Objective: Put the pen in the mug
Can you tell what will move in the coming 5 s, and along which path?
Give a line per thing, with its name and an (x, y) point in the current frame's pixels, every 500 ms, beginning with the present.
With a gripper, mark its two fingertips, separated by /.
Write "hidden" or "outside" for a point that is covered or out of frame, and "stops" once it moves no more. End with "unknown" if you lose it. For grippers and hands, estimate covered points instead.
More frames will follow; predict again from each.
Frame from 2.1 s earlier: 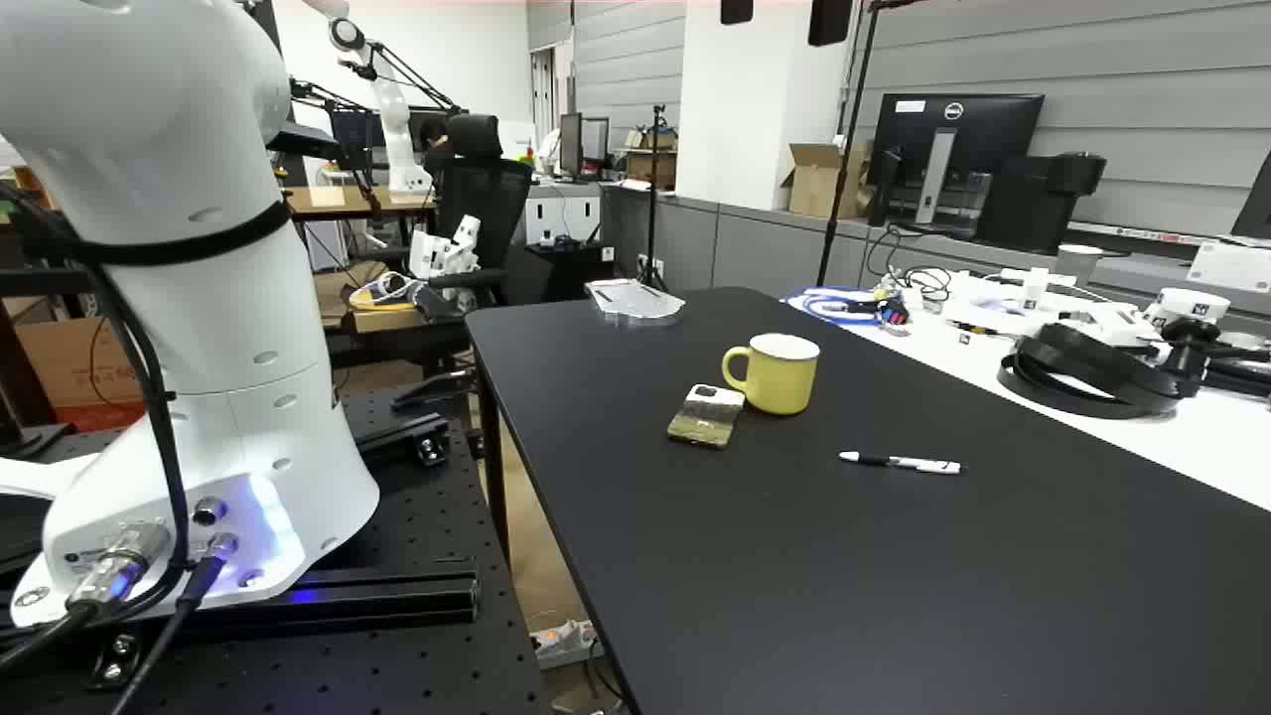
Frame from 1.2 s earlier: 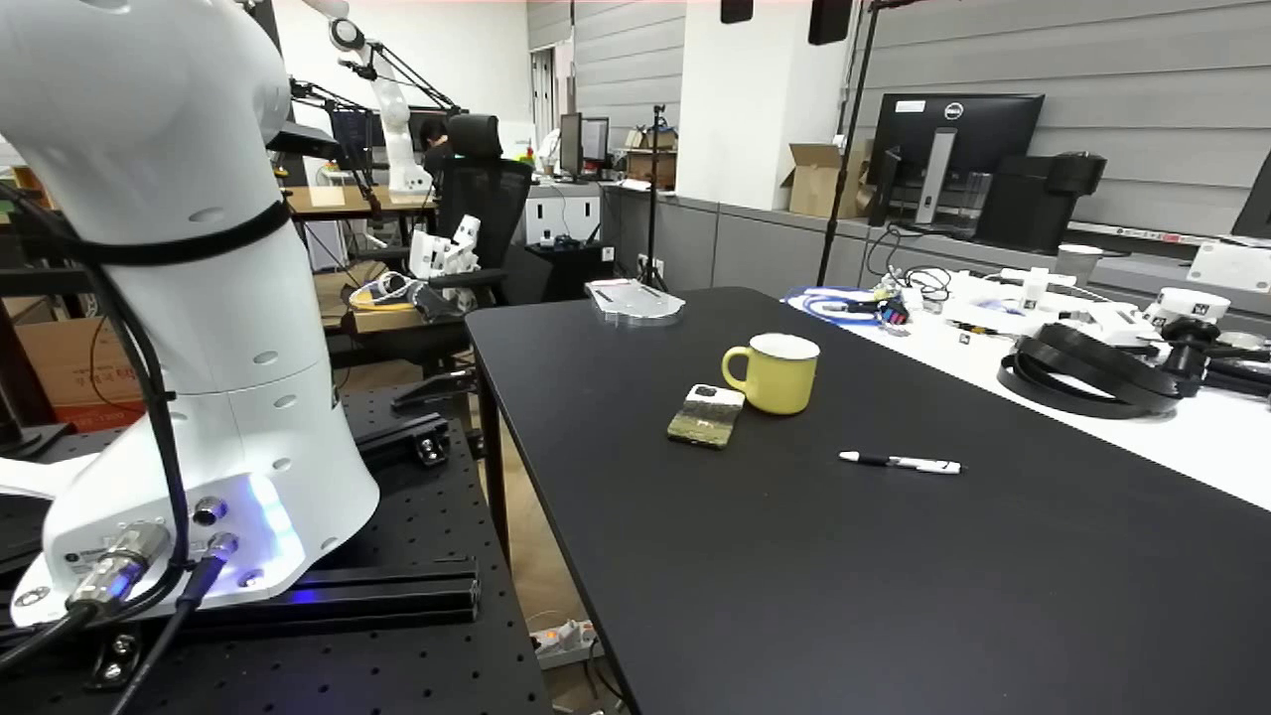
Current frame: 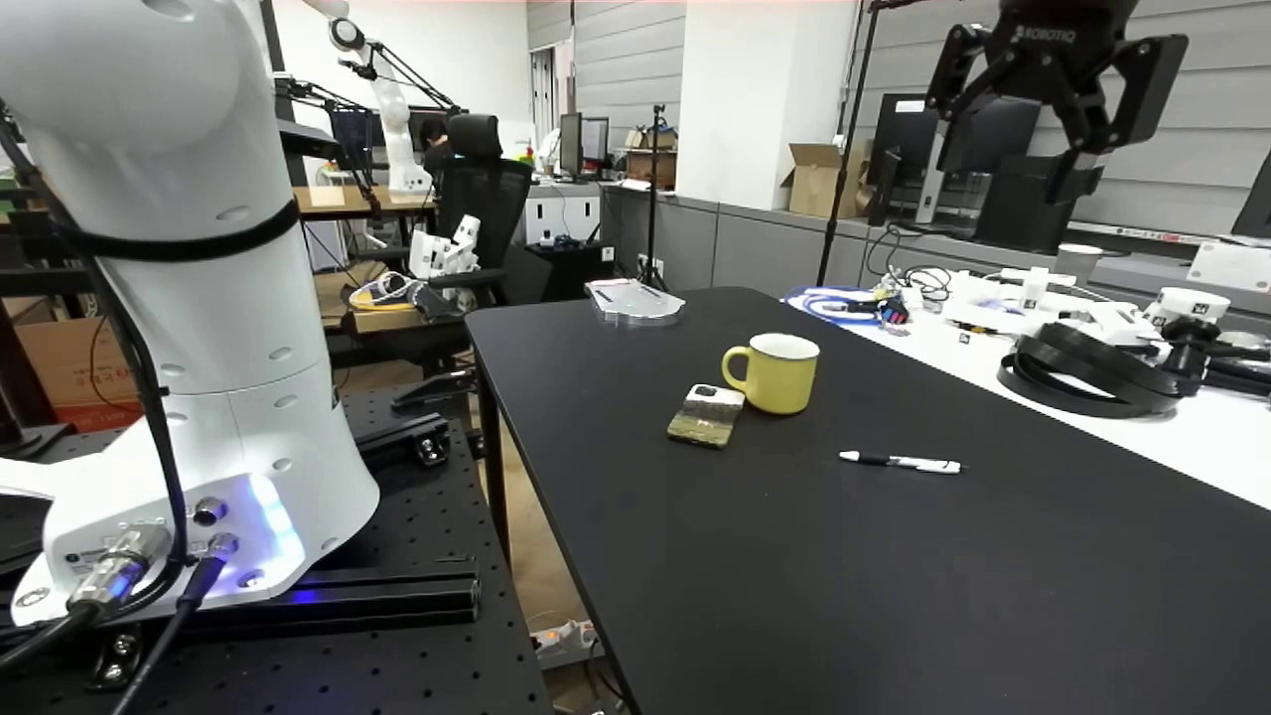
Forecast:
black and white pen: (900, 463) (900, 463) (900, 463) (900, 463) (900, 463) (900, 463) (900, 463) (900, 463) (900, 463) (900, 458) (914, 439)
gripper: (1053, 198)/(952, 169) (1142, 286)/(1059, 251) (1079, 350)/(1028, 317) (1029, 378)/(982, 344) (1025, 375)/(978, 341) (1012, 410)/(968, 372) (987, 450)/(947, 409) (964, 472)/(928, 430) (943, 475)/(924, 451) (941, 467)/(935, 460) (956, 446)/(950, 439)

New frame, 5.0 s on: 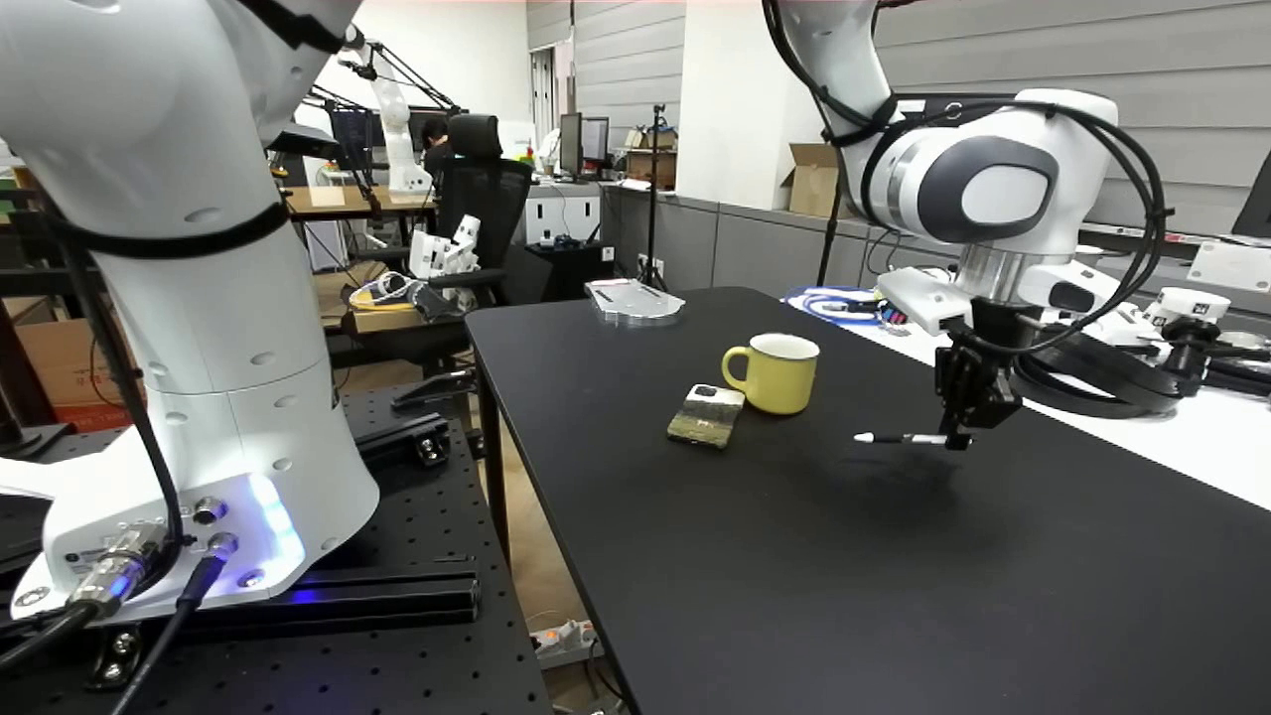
black and white pen: (914, 439) (917, 380) (871, 342) (822, 319) (789, 285) (757, 251) (764, 262) (776, 291) (781, 320) (777, 337) (774, 353)
gripper: (956, 446)/(950, 439) (961, 384)/(955, 377) (915, 345)/(909, 339) (847, 333)/(842, 328) (785, 293)/(782, 290) (764, 274)/(763, 271) (776, 295)/(776, 293) (787, 325)/(787, 321) (798, 335)/(799, 326) (822, 308)/(820, 288) (848, 276)/(845, 255)

